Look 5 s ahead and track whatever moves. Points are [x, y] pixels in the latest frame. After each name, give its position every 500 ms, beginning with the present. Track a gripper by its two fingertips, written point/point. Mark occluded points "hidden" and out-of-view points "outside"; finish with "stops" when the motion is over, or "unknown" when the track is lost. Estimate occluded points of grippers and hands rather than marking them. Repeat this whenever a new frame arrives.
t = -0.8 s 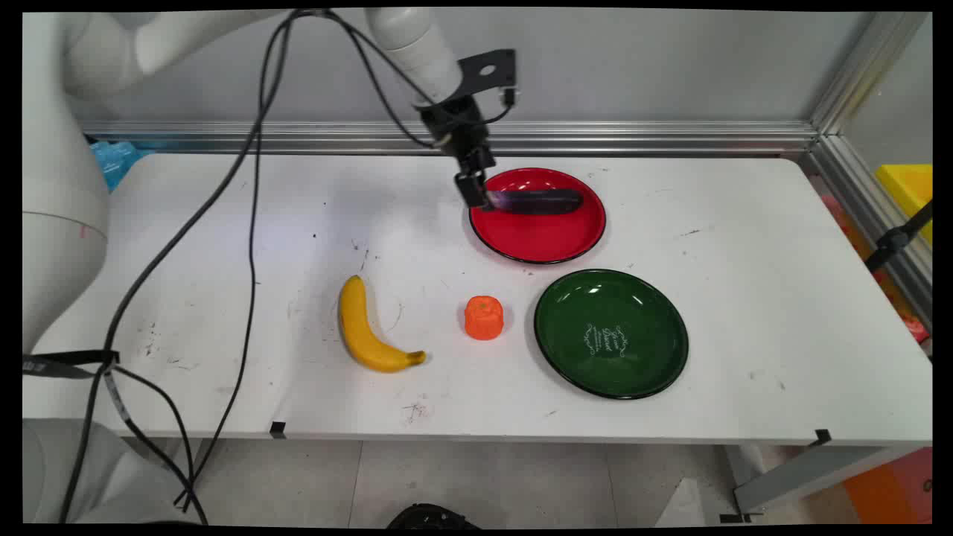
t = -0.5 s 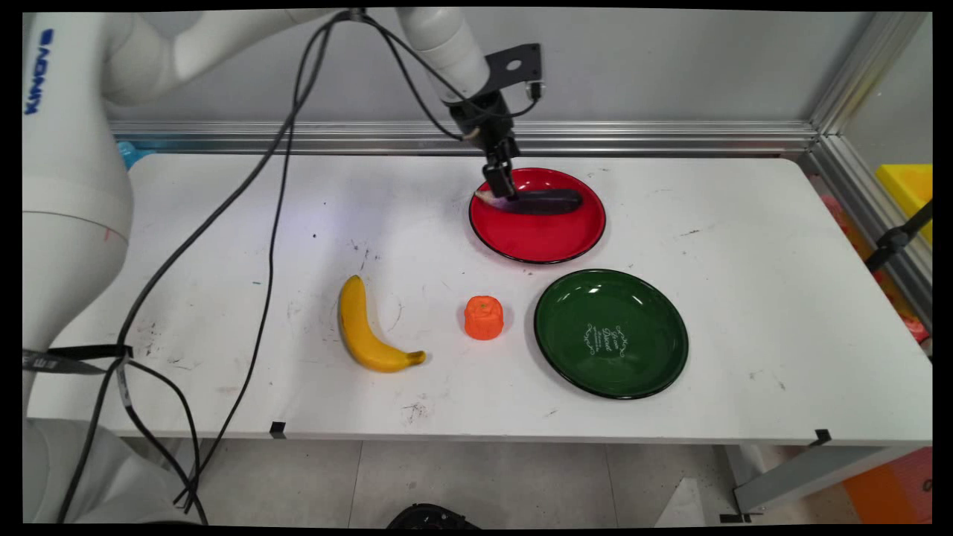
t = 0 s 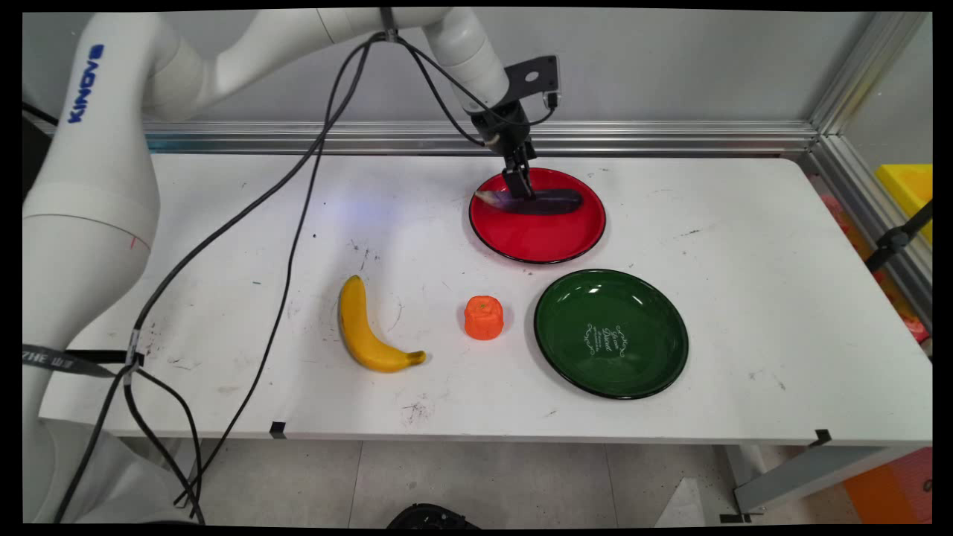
purple eggplant: [532, 201] [532, 201] [532, 201] [533, 202] [539, 198] [542, 188] [515, 202] [484, 220] [456, 240] [452, 254] [458, 264]
black two-finger gripper: [521, 199]/[530, 165] [527, 207]/[533, 174] [532, 211]/[536, 185] [535, 211]/[538, 191] [541, 205]/[543, 189] [545, 197]/[548, 181] [518, 211]/[522, 194] [486, 230]/[491, 211] [455, 251]/[462, 232] [451, 264]/[458, 245] [456, 274]/[462, 255]

